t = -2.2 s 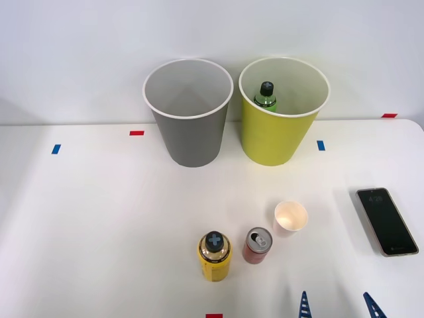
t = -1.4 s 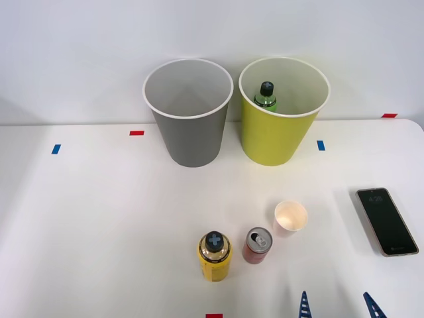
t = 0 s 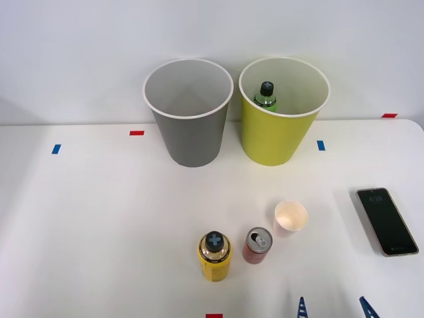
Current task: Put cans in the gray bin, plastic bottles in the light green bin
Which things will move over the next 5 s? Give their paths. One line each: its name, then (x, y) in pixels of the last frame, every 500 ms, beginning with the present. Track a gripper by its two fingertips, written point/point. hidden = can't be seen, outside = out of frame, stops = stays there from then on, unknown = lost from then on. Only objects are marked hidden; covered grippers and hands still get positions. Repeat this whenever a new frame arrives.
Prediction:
red soda can: (257, 245) (257, 245) (257, 245) (257, 245) (257, 245) (257, 245) (257, 245) (257, 245) (255, 246) (246, 233) (234, 200)
robot's right gripper: (305, 300)/(360, 300) (311, 301)/(364, 294) (312, 306)/(362, 291) (296, 309)/(341, 286) (271, 298)/(311, 270) (250, 274)/(287, 247) (238, 263)/(275, 237) (227, 253)/(263, 228) (238, 244)/(255, 232) (236, 226)/(237, 226) (225, 191)/(226, 191)

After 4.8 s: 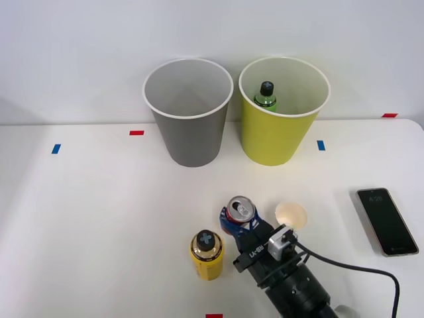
red soda can: (238, 215) (229, 177) (216, 131) (204, 85) (187, 57) (184, 53) hidden hidden hidden hidden hidden
robot's right gripper: (229, 204)/(230, 204) (218, 164)/(219, 164) (206, 109)/(207, 109) (194, 68)/(196, 68) (179, 44)/(180, 43) (172, 41)/(184, 38) (160, 46)/(204, 36) (186, 68)/(230, 55) (228, 121)/(274, 102) (268, 167)/(314, 151) (297, 198)/(344, 186)

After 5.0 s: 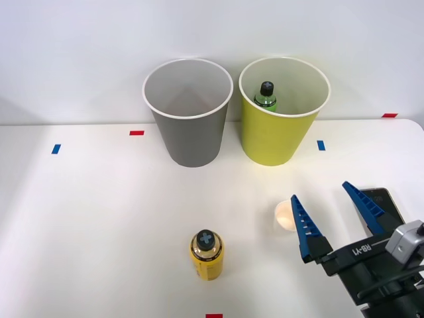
robot's right gripper: (297, 198)/(344, 186) (327, 233)/(373, 222) (327, 239)/(376, 232) (327, 248)/(375, 239) (328, 278)/(376, 266) (332, 291)/(382, 278) (324, 314)/(376, 305) (328, 313)/(381, 305) stops

